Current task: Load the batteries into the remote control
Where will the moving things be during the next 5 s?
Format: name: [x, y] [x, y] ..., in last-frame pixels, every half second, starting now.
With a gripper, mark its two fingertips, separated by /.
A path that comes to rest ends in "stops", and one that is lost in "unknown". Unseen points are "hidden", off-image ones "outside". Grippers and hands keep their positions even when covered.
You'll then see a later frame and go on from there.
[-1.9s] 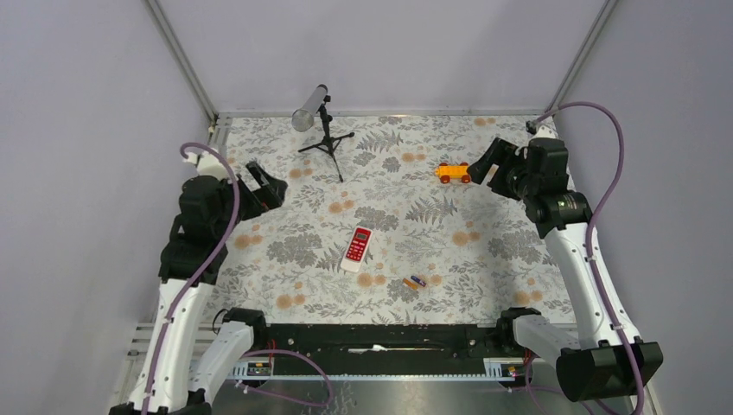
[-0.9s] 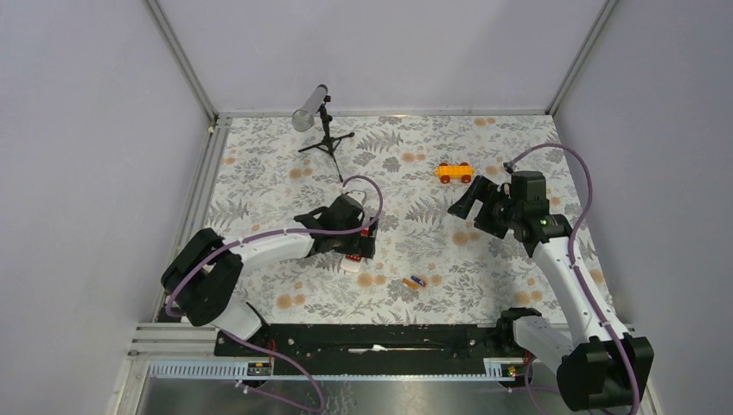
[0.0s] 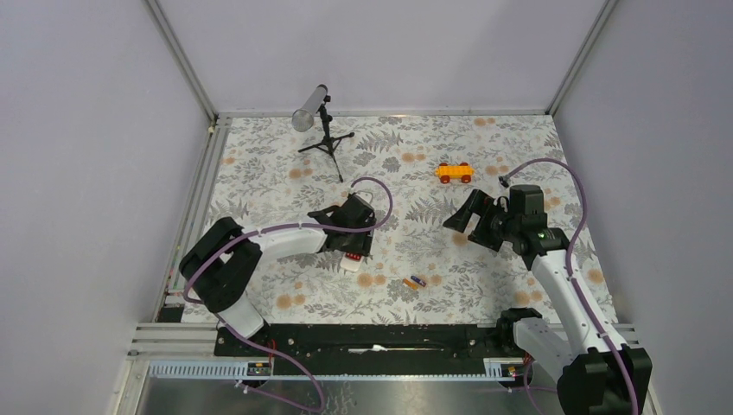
red and white remote control: [356, 249] [367, 228] [379, 202] [378, 186] [377, 178] [379, 182] [378, 192] [366, 203] [356, 205] [334, 190] [327, 183]
robot's left gripper: [350, 245]/[367, 249] [361, 214]/[375, 210] [377, 207]/[387, 198] [378, 190]/[383, 181] [378, 182]/[381, 172] [363, 173]/[382, 163] [360, 194]/[383, 184] [367, 201]/[378, 194] [364, 200]/[368, 198] [326, 184]/[327, 181] [326, 175]/[326, 173]
robot's right gripper: [444, 223]/[467, 236] [406, 236]/[418, 239] [382, 217]/[391, 221] [373, 199]/[375, 209] [372, 196]/[371, 202] [374, 204]/[384, 204] [375, 218]/[388, 212] [370, 225]/[385, 215] [364, 230]/[388, 214] [358, 206]/[370, 215] [343, 184]/[348, 196]

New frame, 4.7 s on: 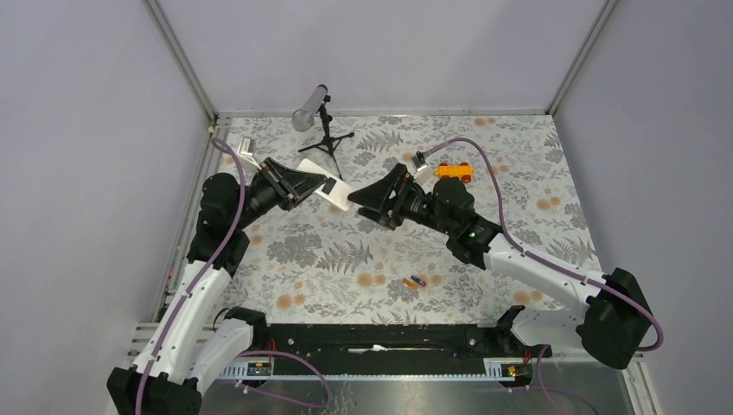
red and white remote control: [326, 185] [328, 182] [330, 185] [330, 182] [328, 185] [325, 187] [318, 190] [314, 194] [316, 193] [320, 190] [324, 187]
white battery cover: [345, 198] [346, 196] [348, 198] [349, 195] [347, 199] [345, 203] [349, 211] [399, 224] [414, 243] [417, 248] [417, 248]
robot's left gripper: [324, 178]/[325, 176] [326, 176]/[326, 173] [327, 178]/[327, 175] [325, 173]/[325, 170] [324, 178]/[325, 175] [321, 181]/[323, 178] [316, 186]/[319, 184] [313, 189]/[316, 187] [317, 188]/[320, 187] [318, 186]/[321, 185] [321, 182]/[323, 180]
robot's right gripper: [349, 195]/[359, 208] [340, 186]/[344, 196] [343, 192]/[343, 195] [344, 190]/[346, 200] [343, 197]/[347, 206] [344, 202]/[346, 206] [346, 203]/[346, 204] [395, 214]/[396, 214] [414, 246]/[419, 247] [421, 247]/[433, 250] [391, 222]/[401, 228]

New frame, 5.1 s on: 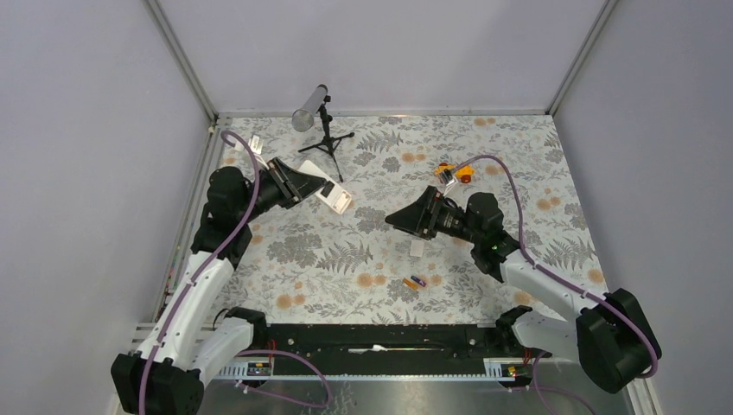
red and white remote control: [325, 187] [332, 186] [334, 181] [336, 185] [340, 198] [340, 206] [333, 207] [323, 204] stops
robot's left gripper: [323, 180]/[325, 179] [330, 179]/[331, 177] [333, 174]/[333, 172] [335, 181]/[338, 174] [339, 192]/[342, 190] [341, 198]/[342, 198] [331, 201]/[333, 201] [324, 197]/[327, 197] stops
robot's right gripper: [386, 218]/[393, 223] [370, 197]/[373, 203] [356, 188]/[359, 194] [354, 188]/[354, 189] [359, 203]/[360, 202] [358, 206]/[359, 205] [388, 212]/[398, 213] [404, 260]/[409, 260] [415, 272]/[422, 271] [414, 276]/[422, 273] [416, 280]/[421, 278]

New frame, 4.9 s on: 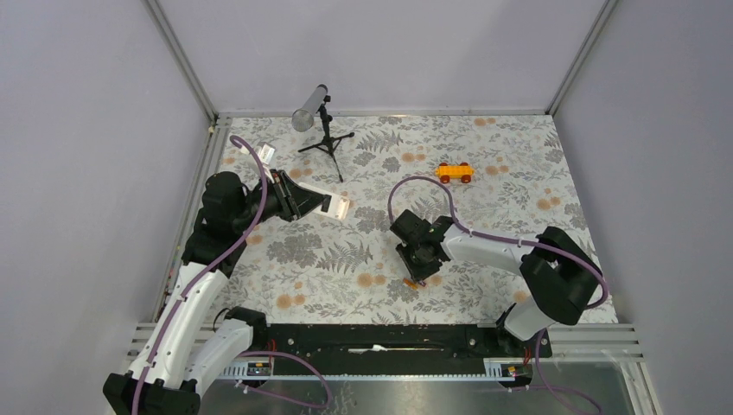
blue battery: [418, 280] [418, 280] [409, 265] [384, 218] [362, 178] [356, 181] [353, 186] [355, 187] [353, 185] [352, 185] hidden
robot's left gripper: [322, 195]/[325, 195] [321, 195]/[324, 195] [321, 196]/[324, 197] [324, 187]/[326, 187] [330, 191]/[330, 189] [328, 182]/[327, 180] stops
robot's right gripper: [415, 280]/[421, 277] [418, 280]/[421, 279] [408, 260]/[409, 260] [383, 219]/[385, 219] [357, 175]/[358, 175] [355, 179]/[357, 179] [355, 184]/[356, 183] [355, 185]/[357, 184] [352, 183]/[356, 182] [351, 181]/[357, 180] [342, 178]/[361, 176]

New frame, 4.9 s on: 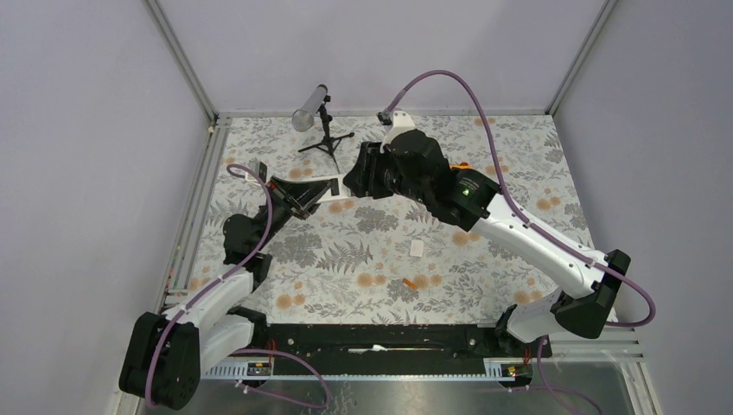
red and white remote control: [326, 189] [325, 186] [323, 182] [322, 181] [321, 181] [320, 180] [319, 180] [317, 175] [317, 172] [319, 179] [322, 192]
blue battery: hidden [349, 181] [346, 177] [345, 175] [344, 175] [344, 175] [343, 173] [341, 168] [341, 166] [342, 175] [344, 191]
robot's left gripper: [331, 182]/[330, 180] [328, 179]/[327, 178] [326, 175]/[324, 174] [325, 174]/[323, 173] [324, 174]/[323, 174] [323, 173]/[321, 172] [322, 172]/[320, 171] [320, 167]/[318, 165] [320, 165]/[317, 163] [316, 165]/[314, 163] [324, 188]/[324, 186]
robot's right gripper: [344, 179]/[359, 177] [346, 169]/[376, 173] [343, 163]/[361, 186] [332, 155]/[342, 184] [335, 156]/[341, 181] [337, 161]/[340, 179] [337, 161]/[340, 177] [336, 157]/[338, 168] [335, 153]/[339, 172] [350, 143]/[358, 169] [407, 205]/[427, 212]

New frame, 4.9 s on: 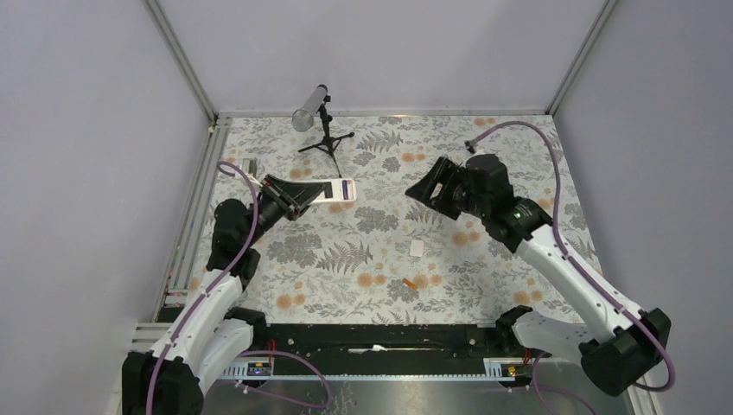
red and white remote control: [323, 191] [319, 195] [314, 199] [312, 202] [310, 203] [309, 206] [308, 209] [308, 210] [308, 211] [313, 215] [340, 233]
blue battery: [345, 190] [340, 194] [335, 198] [332, 202] [331, 203] [331, 205] [330, 208] [329, 210] [329, 211] [333, 215] [357, 240]
orange battery: [410, 283] [410, 283] [410, 283] [410, 283] [410, 283] [410, 284] [407, 285] [409, 285] [410, 285] [407, 280] [388, 252]
robot's left gripper: [323, 186]/[323, 183] [322, 196]/[323, 194] [315, 195]/[316, 192] [312, 197]/[313, 195] [310, 198]/[311, 196] [310, 201]/[311, 199] [309, 203]/[311, 201] [309, 206]/[311, 204] [309, 206]/[310, 203] [312, 209]/[314, 207] [345, 232]/[347, 230]
robot's right gripper: [407, 192]/[426, 202] [403, 274]/[420, 269] [405, 283]/[418, 279] [403, 265]/[416, 275] [403, 264]/[411, 282] [407, 273]/[413, 288] [409, 281]/[411, 287] [413, 272]/[422, 285] [408, 283]/[416, 293] [411, 276]/[413, 278] [390, 246]/[392, 247]

